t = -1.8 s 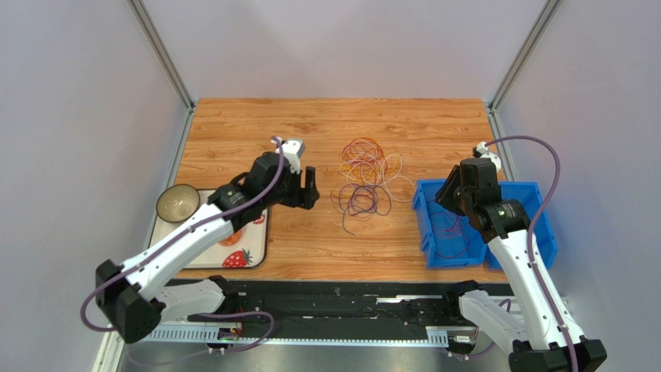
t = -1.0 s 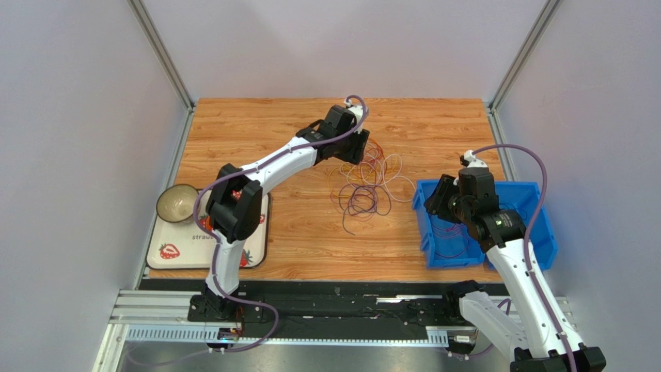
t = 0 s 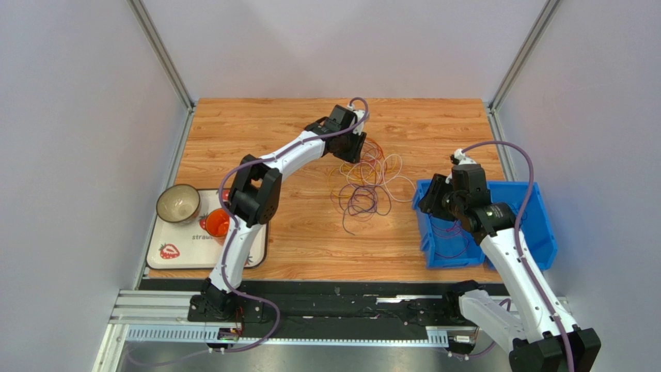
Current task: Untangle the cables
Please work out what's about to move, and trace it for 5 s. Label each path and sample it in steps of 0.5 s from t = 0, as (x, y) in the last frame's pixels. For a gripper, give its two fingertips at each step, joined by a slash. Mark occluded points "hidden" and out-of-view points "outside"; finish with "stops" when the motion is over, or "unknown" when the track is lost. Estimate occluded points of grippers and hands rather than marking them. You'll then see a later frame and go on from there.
white cable: (369, 172) (369, 172) (369, 168) (379, 125) (363, 171) (354, 178) (350, 181) (348, 181) (351, 170) (373, 94) (400, 86)
robot's left gripper: (351, 157)/(359, 161) (358, 158)/(358, 158) (361, 127)/(361, 127) (360, 75)/(360, 75) (347, 162)/(347, 162) (337, 155)/(337, 155) (329, 167)/(329, 167) (329, 167)/(329, 167) (328, 166)/(328, 166) (304, 172)/(328, 179) (279, 190)/(304, 197)
robot's right gripper: (419, 204)/(431, 207) (419, 206)/(430, 209) (420, 205)/(431, 208) (427, 203)/(438, 207) (410, 201)/(421, 203) (379, 199)/(391, 200) (361, 185)/(376, 185) (354, 183)/(364, 182) (356, 179)/(356, 179) (411, 75)/(411, 75) (442, 66)/(442, 66)

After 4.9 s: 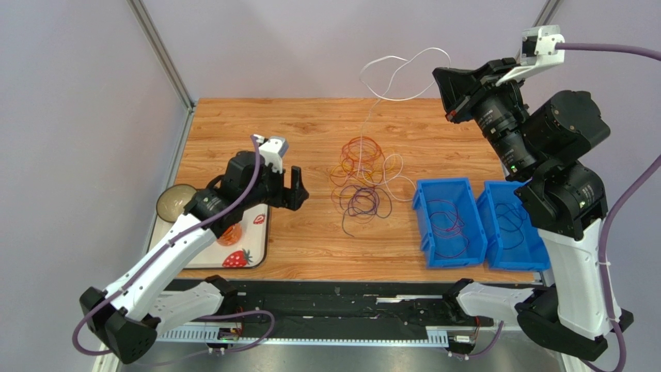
white cable: (397, 85) (424, 92) (415, 102) (417, 102) (410, 115) (402, 136) (425, 163) (460, 184) (467, 198) (479, 198) (501, 176)
robot's left gripper: (282, 187)/(307, 194) (316, 189)/(335, 199) (358, 166)/(376, 179) (384, 170)/(384, 170) (382, 140)/(382, 140) (388, 109)/(388, 109) (439, 157)/(439, 157) (482, 188)/(482, 188) (478, 203)/(481, 206) (447, 192)/(460, 203) (436, 192)/(449, 204)
robot's right gripper: (439, 69)/(439, 69) (464, 70)/(464, 70) (447, 79)/(447, 79) (456, 82)/(456, 82) (448, 90)/(448, 90) (448, 109)/(448, 109) (467, 145)/(467, 145) (504, 173)/(504, 173) (504, 183)/(504, 183) (532, 173)/(532, 173) (581, 165)/(581, 165)

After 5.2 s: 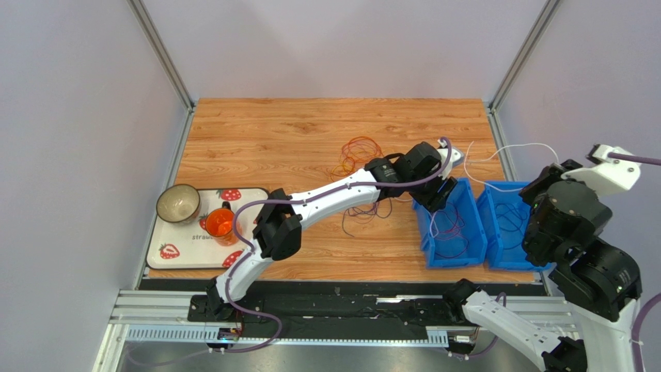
white cable: (494, 177) (472, 205) (454, 211) (448, 214) (447, 217) stops
robot's left gripper: (431, 193)/(445, 206) (415, 168)/(432, 182) (319, 184)/(339, 197) (265, 209)/(287, 221) (256, 215)/(279, 227) stops
robot's right gripper: (547, 167)/(547, 167) (520, 171)/(520, 171) (480, 180)/(480, 180) (486, 200)/(486, 200) (470, 208)/(470, 208) (457, 216)/(457, 216) (464, 186)/(477, 194) (445, 196)/(446, 197) (443, 206)/(444, 207) (422, 172)/(428, 173) (361, 174)/(367, 174)

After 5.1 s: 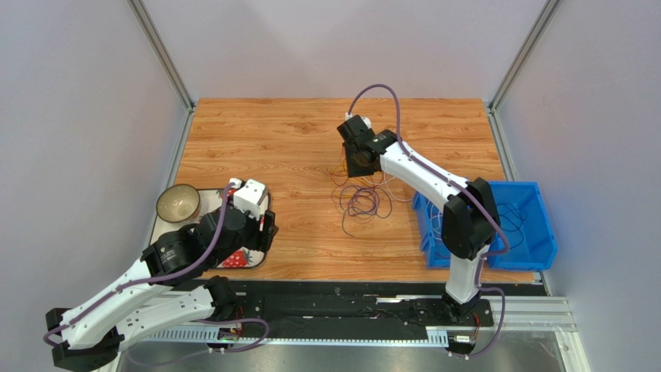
red cable: (358, 165) (358, 165) (358, 165) (358, 165) (358, 165) (358, 165) (358, 165) (358, 162) (355, 152) (361, 145) (373, 139)
robot's left gripper: (257, 218)/(278, 227) (253, 217)/(280, 229) (253, 217)/(280, 229) (254, 217)/(280, 228) (253, 216)/(280, 228) (253, 216)/(280, 228) (254, 216)/(280, 228) (254, 217)/(279, 228) (280, 197)/(305, 209) (345, 175)/(364, 186) (377, 171)/(377, 171)
robot's right gripper: (355, 174)/(361, 173) (337, 169)/(345, 168) (332, 179)/(340, 177) (332, 179)/(340, 177) (326, 179)/(336, 176) (329, 179)/(334, 177) (331, 178)/(331, 178) (331, 169)/(331, 169) (344, 119)/(344, 119) (358, 110)/(358, 110) (372, 111)/(372, 111)

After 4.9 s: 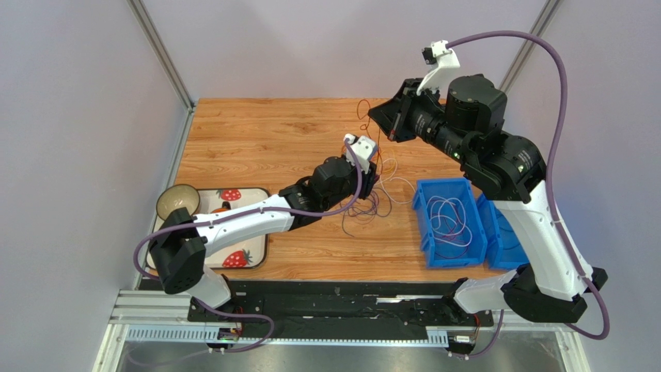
red cable: (371, 141) (382, 134) (374, 145) (395, 155) (428, 164) (460, 168) (480, 180) (488, 189) (494, 190) (475, 204) (459, 208)
robot's left gripper: (371, 171)/(378, 175) (382, 162)/(382, 162) (383, 143)/(383, 143) (413, 145)/(413, 145) (457, 137)/(457, 137) (491, 148)/(491, 148) (518, 163)/(518, 163) (517, 179)/(517, 179) (531, 173)/(531, 173) (513, 187)/(513, 187) (477, 198)/(477, 198)
robot's right gripper: (371, 111)/(371, 111) (391, 114)/(391, 114) (409, 121)/(409, 121) (432, 136)/(432, 136) (471, 147)/(498, 151) (504, 152)/(543, 166) (522, 158)/(560, 174) (519, 161)/(557, 177) (542, 169)/(575, 188) (537, 169)/(571, 188) (522, 170)/(556, 187)

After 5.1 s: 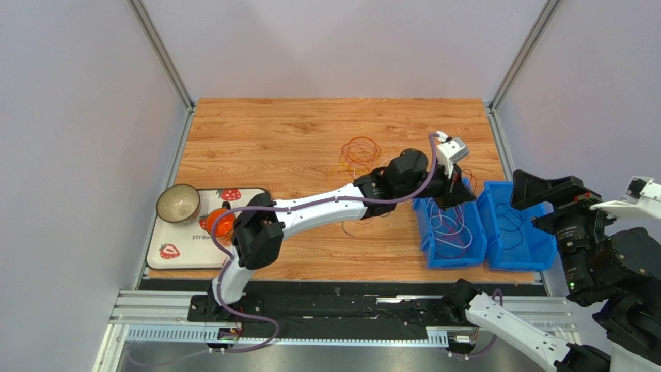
red cable: (456, 209) (451, 217) (448, 220) (444, 220) stops
robot's left gripper: (476, 197)/(476, 197) (455, 220)/(455, 220) (454, 219)/(454, 219) (448, 216)/(461, 222) (453, 185)/(470, 192) (360, 155)/(377, 158) (265, 188)/(288, 194) (249, 209)/(273, 215) (255, 215)/(277, 221) stops
robot's right gripper: (516, 170)/(551, 186) (492, 171)/(527, 185) (483, 173)/(519, 186) (477, 172)/(514, 184) (482, 161)/(519, 173) (451, 150)/(489, 160) (395, 155)/(429, 158) (355, 172)/(384, 173) (364, 159)/(388, 162) stops

